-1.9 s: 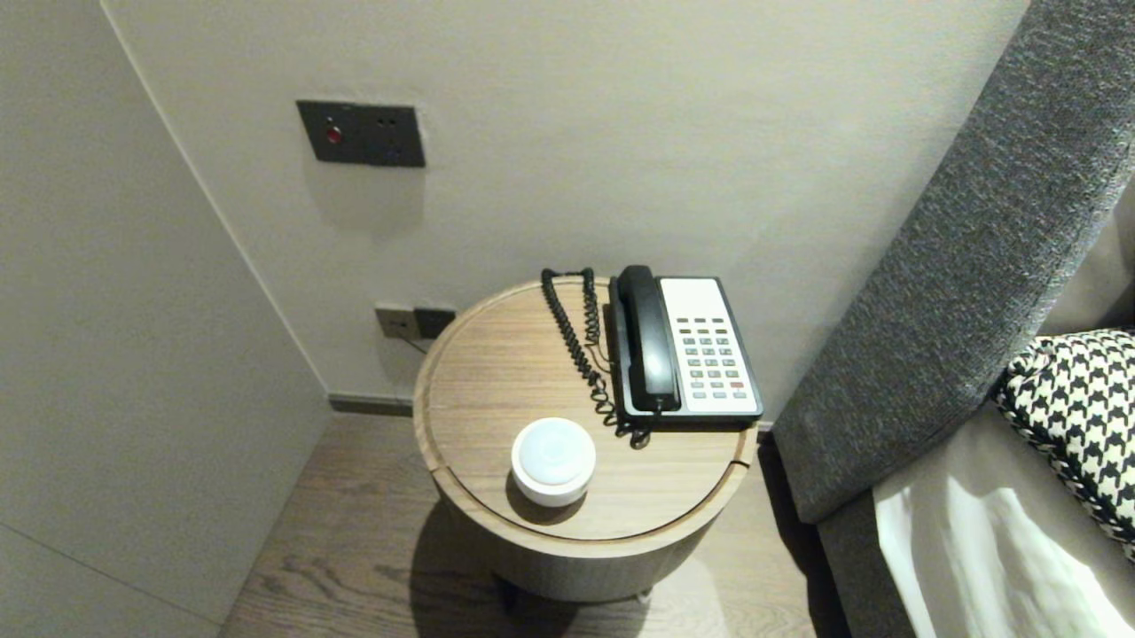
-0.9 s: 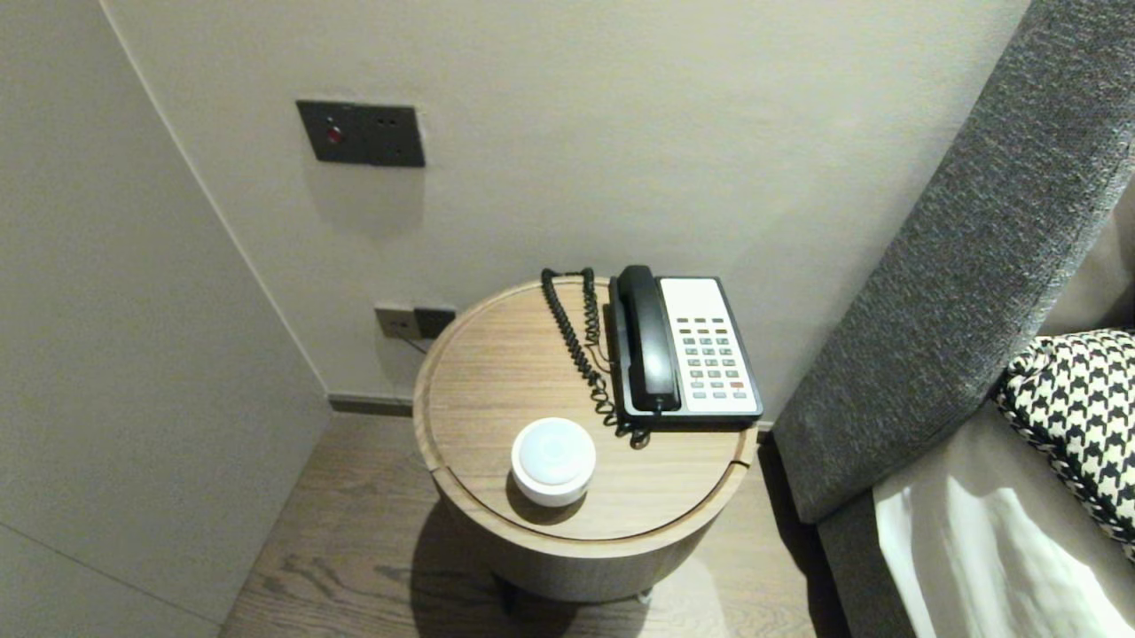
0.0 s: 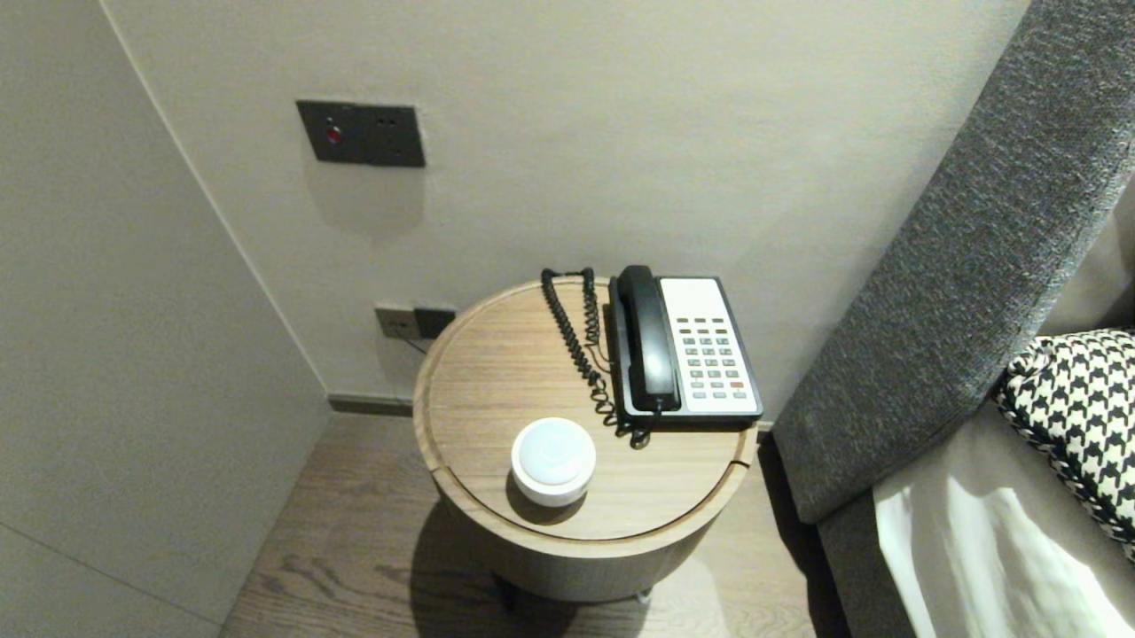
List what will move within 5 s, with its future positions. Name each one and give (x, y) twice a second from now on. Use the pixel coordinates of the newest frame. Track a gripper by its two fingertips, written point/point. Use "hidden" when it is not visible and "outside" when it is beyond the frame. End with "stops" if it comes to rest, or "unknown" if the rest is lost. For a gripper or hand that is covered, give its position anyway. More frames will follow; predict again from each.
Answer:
curved wooden drawer: (585, 514) (585, 514) (585, 514) (585, 514) (585, 514) (585, 514) (585, 514) (585, 514) (585, 515) (588, 529) (594, 570)
robot's right gripper: outside outside outside (890, 376)/(893, 378) (805, 468)/(808, 469) (754, 491)/(757, 492) (729, 491)/(731, 492) (717, 484)/(719, 484) (714, 492)/(716, 493) (724, 516)/(726, 516) (742, 549)/(745, 549)

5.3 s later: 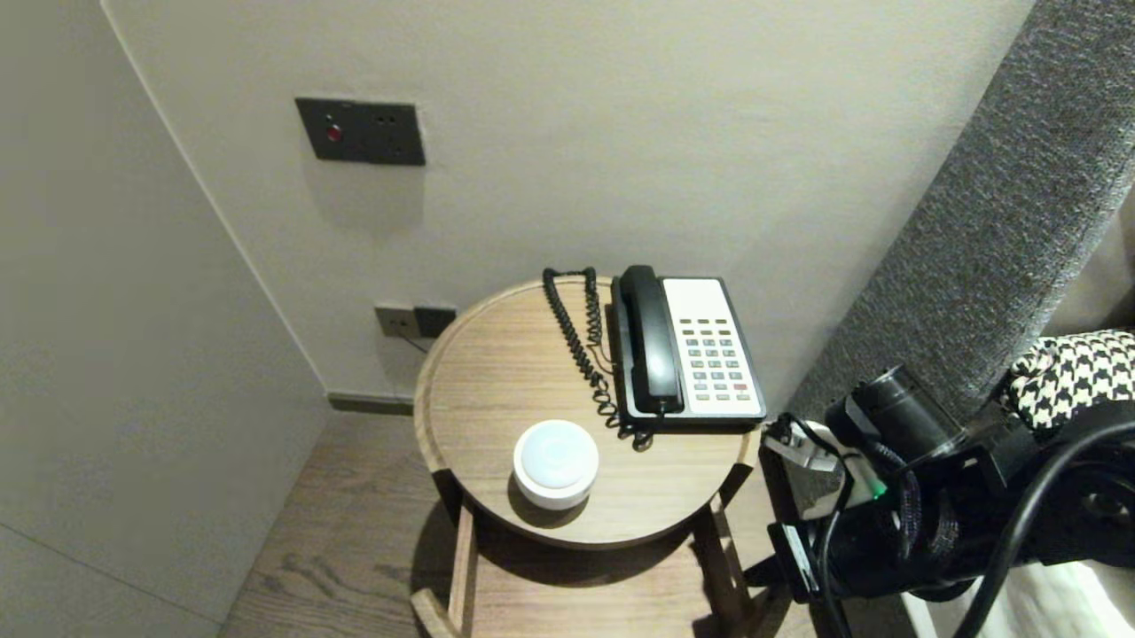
curved wooden drawer: (598, 592) (601, 617) stops
robot's right gripper: (753, 580)/(755, 580) (759, 631)/(762, 630) outside (760, 598)/(762, 597) (748, 409)/(751, 409) (654, 367)/(657, 366) (566, 404)/(615, 381) (535, 448)/(605, 398) (531, 469)/(605, 410) (525, 477)/(603, 414) (519, 483)/(597, 417)

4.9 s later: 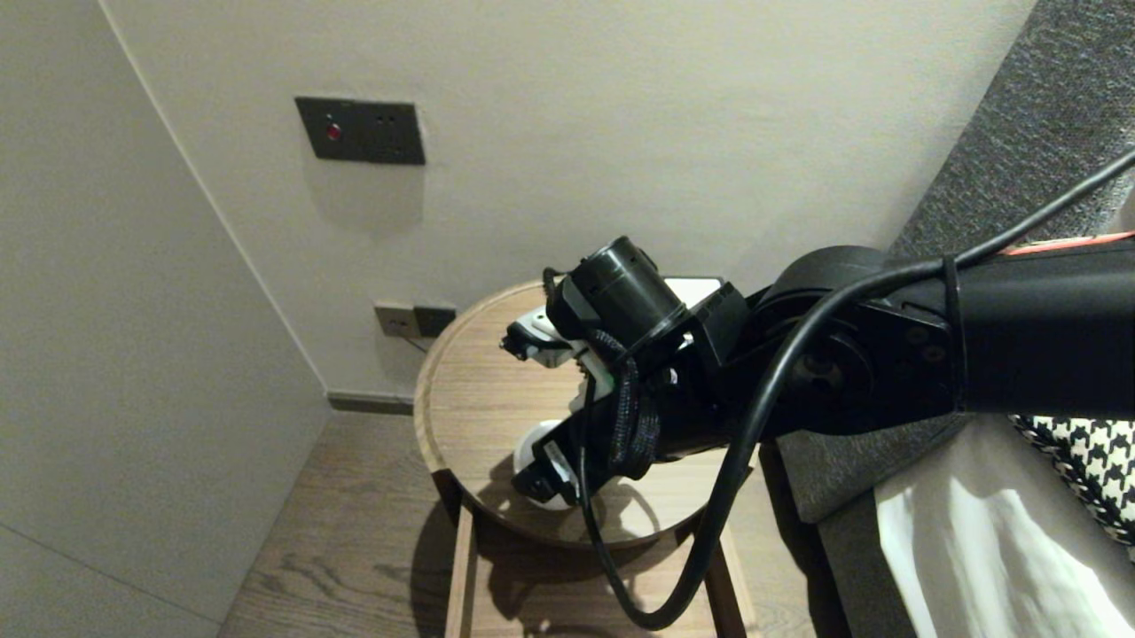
round white device: (555, 464) (555, 464) (555, 464) (555, 464) (555, 462) (561, 439) (589, 454) (646, 557) (669, 623) (638, 633) (620, 636)
robot's right gripper: (519, 481)/(597, 416) (519, 494)/(595, 425) (518, 503)/(592, 434) (516, 507)/(589, 439) (523, 499)/(580, 446) (508, 454)/(573, 403) (558, 478)/(626, 426) (636, 621)/(697, 547) outside/(693, 606) outside/(667, 625) outside/(642, 625)

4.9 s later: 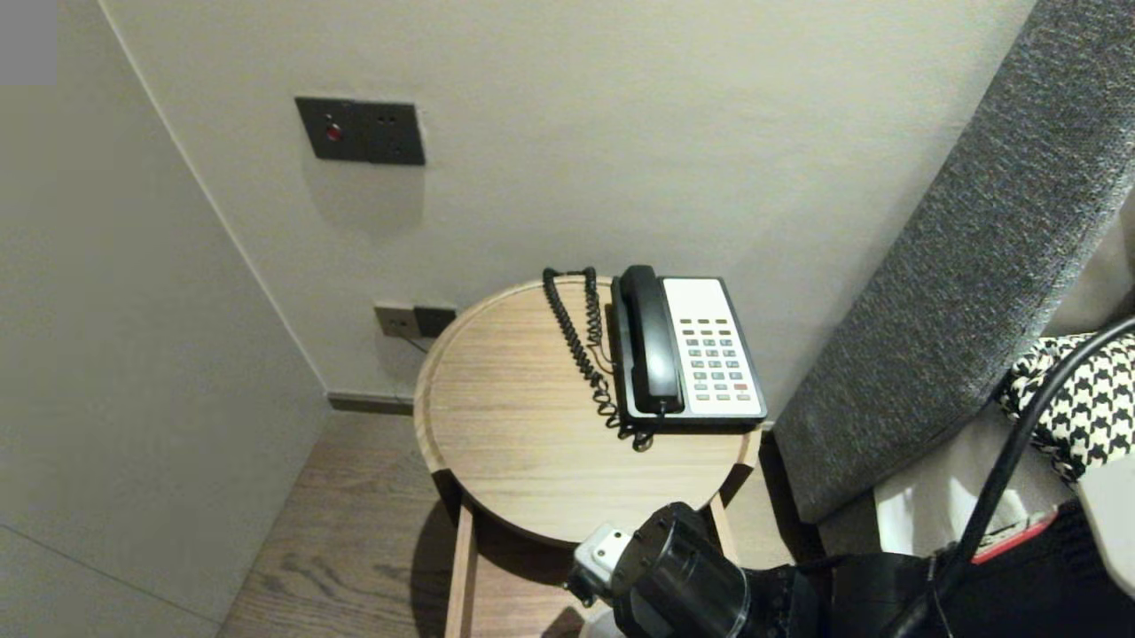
robot's right gripper: outside/(645, 623) outside/(638, 618) outside/(634, 616) outside/(636, 616) outside/(642, 604) outside/(648, 588) outside/(684, 583) (660, 587)/(745, 526) (732, 513)/(766, 509) outside outside

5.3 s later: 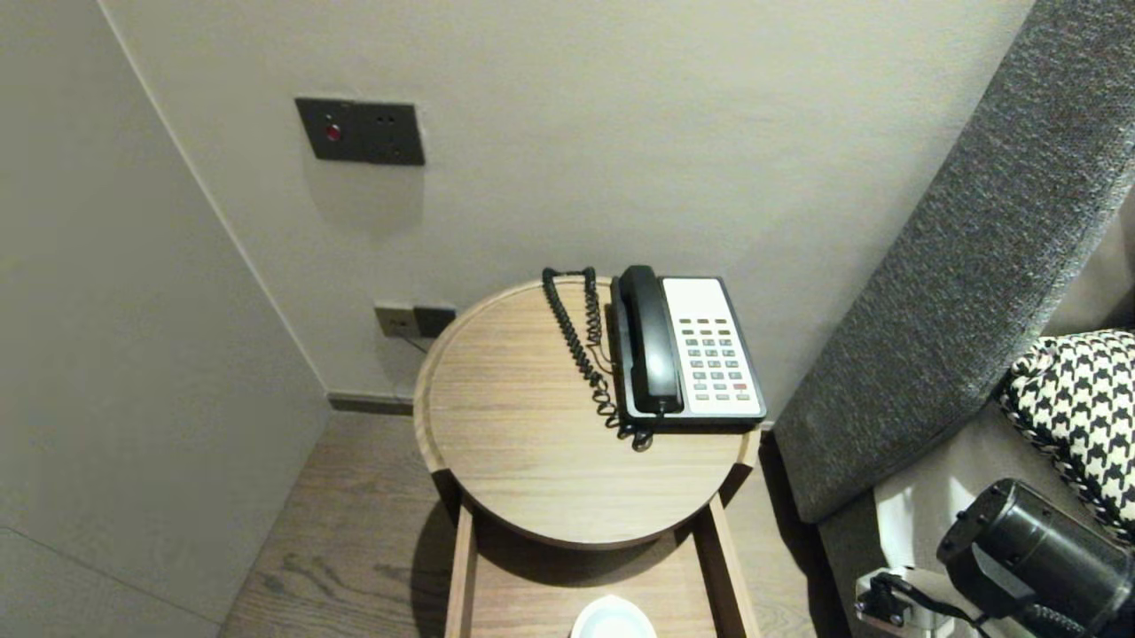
round white device: (612, 634) (612, 634) (612, 634) (609, 611) (605, 588) hidden hidden hidden hidden hidden hidden
curved wooden drawer: (601, 617) (601, 617) (601, 617) (600, 606) (598, 595) (593, 562) (588, 529) (585, 518) stops
robot's right gripper: outside outside outside outside outside (720, 610)/(722, 609) (705, 551)/(707, 550) (702, 539)/(705, 539) (699, 535)/(702, 535) (725, 573)/(728, 572) (804, 556)/(806, 556)

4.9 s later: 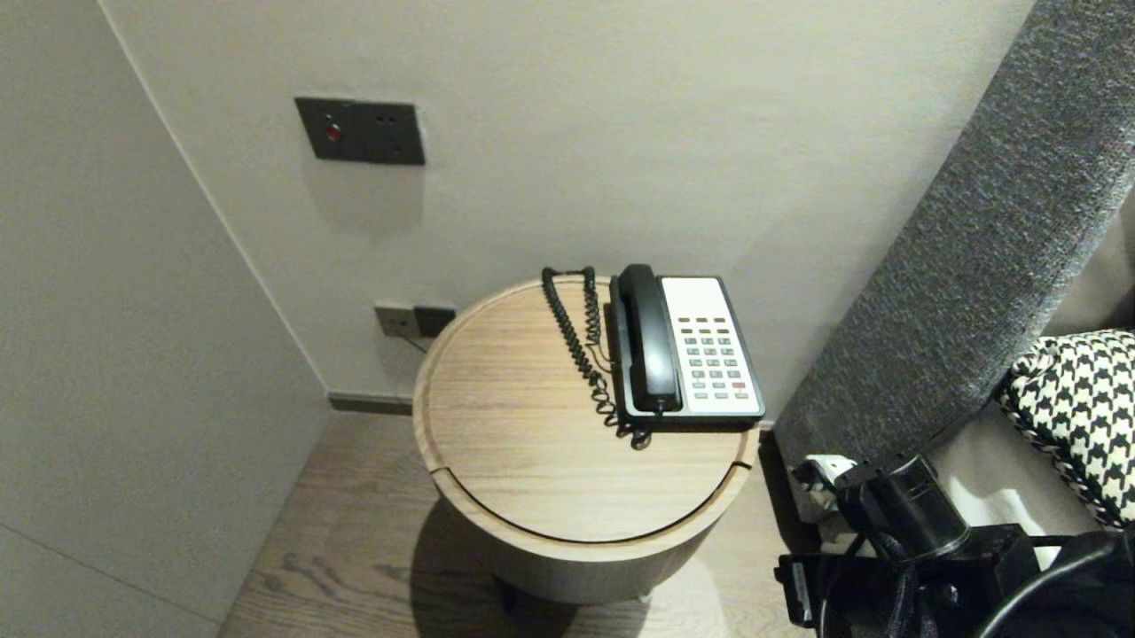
robot's right gripper: (782, 572)/(785, 571) (883, 478)/(886, 479) (1028, 351)/(1032, 352) outside outside outside outside stops

